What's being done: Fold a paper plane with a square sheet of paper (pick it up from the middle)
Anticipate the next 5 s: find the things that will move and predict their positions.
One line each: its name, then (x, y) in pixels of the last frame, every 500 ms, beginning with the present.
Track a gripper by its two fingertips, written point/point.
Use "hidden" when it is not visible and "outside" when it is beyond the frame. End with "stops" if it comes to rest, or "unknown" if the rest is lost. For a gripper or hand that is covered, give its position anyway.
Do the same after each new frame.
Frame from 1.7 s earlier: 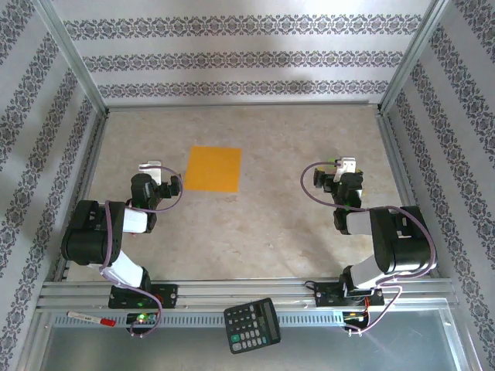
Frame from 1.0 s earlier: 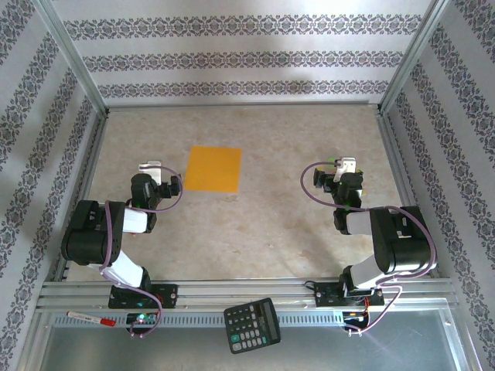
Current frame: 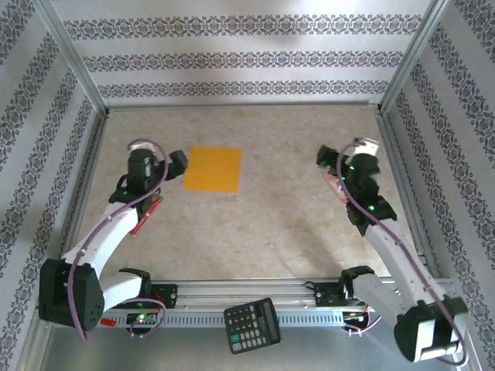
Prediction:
orange square paper sheet: (213, 169) (213, 169) (212, 169) (209, 182) (207, 190) stops
robot's left gripper: (156, 164)/(180, 155) (196, 167)/(222, 170) (203, 162)/(227, 166) (196, 188)/(221, 193) (198, 182)/(223, 189) (197, 184)/(221, 191) (198, 185)/(222, 191) (200, 186)/(222, 191) (203, 187)/(222, 191) (203, 186)/(221, 191) (195, 186)/(220, 192)
robot's right gripper: (327, 147)/(354, 156) (282, 175)/(310, 173) (286, 180)/(313, 178) (286, 181)/(313, 179) (284, 184)/(310, 182) (285, 189)/(311, 187) stops

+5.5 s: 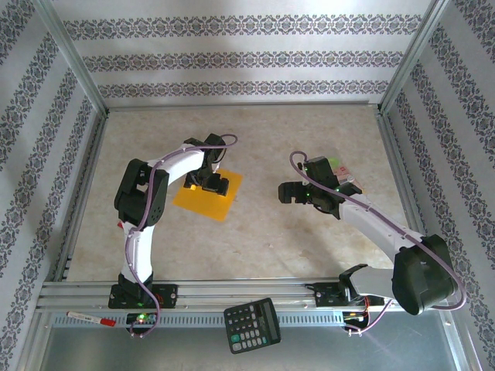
orange square paper sheet: (207, 191) (207, 192) (224, 188) (240, 183) (244, 185) (240, 191) (236, 197) (234, 198) (232, 197) (239, 198) (242, 201)
robot's left gripper: (196, 189)/(219, 195) (198, 191)/(219, 195) (203, 193)/(217, 196) (234, 182)/(239, 181) (240, 192)/(244, 190) (231, 202)/(238, 199) (224, 200)/(234, 198) (222, 199)/(232, 197) (220, 197)/(228, 195) (228, 197)/(235, 195) (233, 202)/(240, 201)
robot's right gripper: (284, 192)/(309, 191) (284, 192)/(309, 191) (284, 192)/(309, 191) (288, 183)/(314, 183) (272, 188)/(292, 191) (258, 192)/(273, 197) (251, 191)/(263, 196) (247, 188)/(257, 192) (247, 188)/(257, 192) (257, 188)/(267, 192) (275, 194)/(285, 198)

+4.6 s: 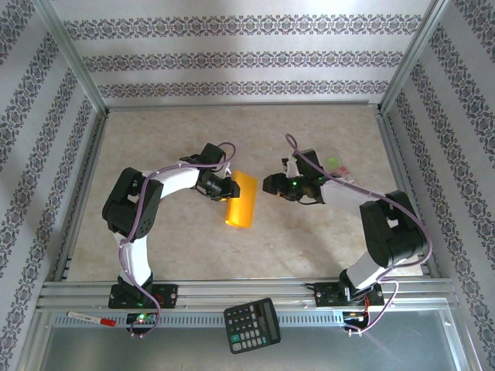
robot's right gripper: (263, 188)/(273, 192) (277, 195)/(288, 199) (279, 195)/(291, 199) (279, 195)/(291, 199) (279, 195)/(291, 199) (279, 196)/(291, 199) (279, 196)/(290, 200) (278, 196)/(289, 200) (262, 200)/(267, 201) (257, 200)/(261, 201) (254, 201)/(257, 202)

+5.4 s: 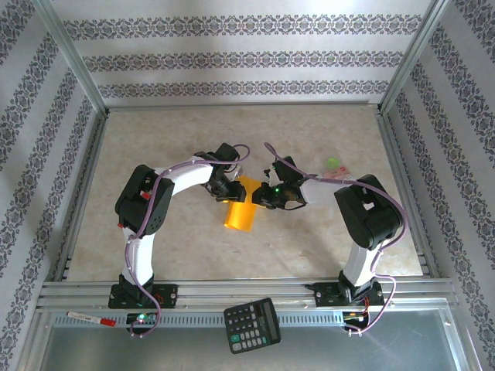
robot's left gripper: (232, 202)/(242, 203) (232, 202)/(242, 203) (232, 202)/(242, 203) (232, 202)/(243, 202) (228, 199)/(242, 200) (243, 195)/(248, 195) (243, 199)/(247, 198) (239, 199)/(243, 199) (236, 200)/(241, 200) (236, 205)/(241, 204) (229, 214)/(233, 213)

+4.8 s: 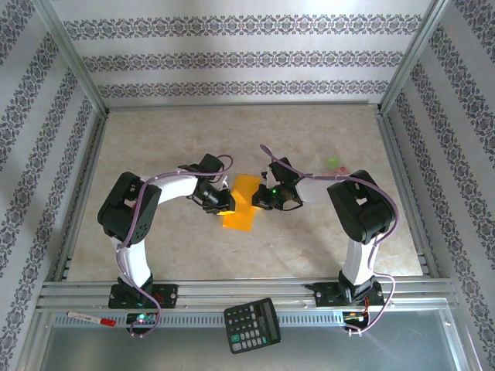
robot's left gripper: (230, 212)/(234, 212) (230, 215)/(234, 214) (227, 218)/(232, 217) (226, 220)/(229, 219) (231, 208)/(235, 207) (234, 196)/(237, 194) (239, 179)/(242, 178) (231, 179)/(236, 177) (234, 191)/(237, 190) (233, 195)/(237, 193) (227, 202)/(231, 200)

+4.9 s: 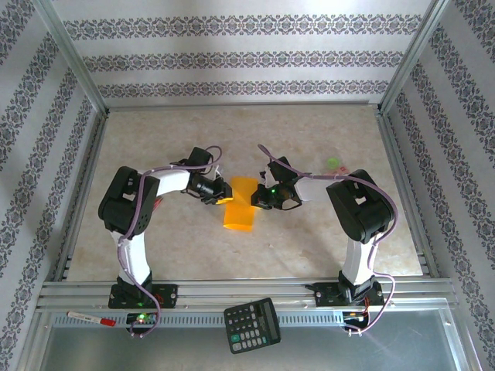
robot's left gripper: (229, 200)/(232, 198) (228, 213)/(232, 211) (230, 215)/(234, 213) (228, 219)/(231, 218) (225, 219)/(227, 218) (218, 224)/(221, 223) (229, 210)/(230, 209) (231, 211)/(231, 210) stops
robot's right gripper: (253, 206)/(253, 206) (253, 206)/(253, 206) (253, 206)/(253, 206) (253, 206)/(253, 206) (253, 206)/(253, 206) (253, 206)/(253, 206) (253, 206)/(253, 206) (253, 206)/(253, 206) (253, 206)/(253, 206) (253, 203)/(257, 204) (231, 191)/(232, 192)

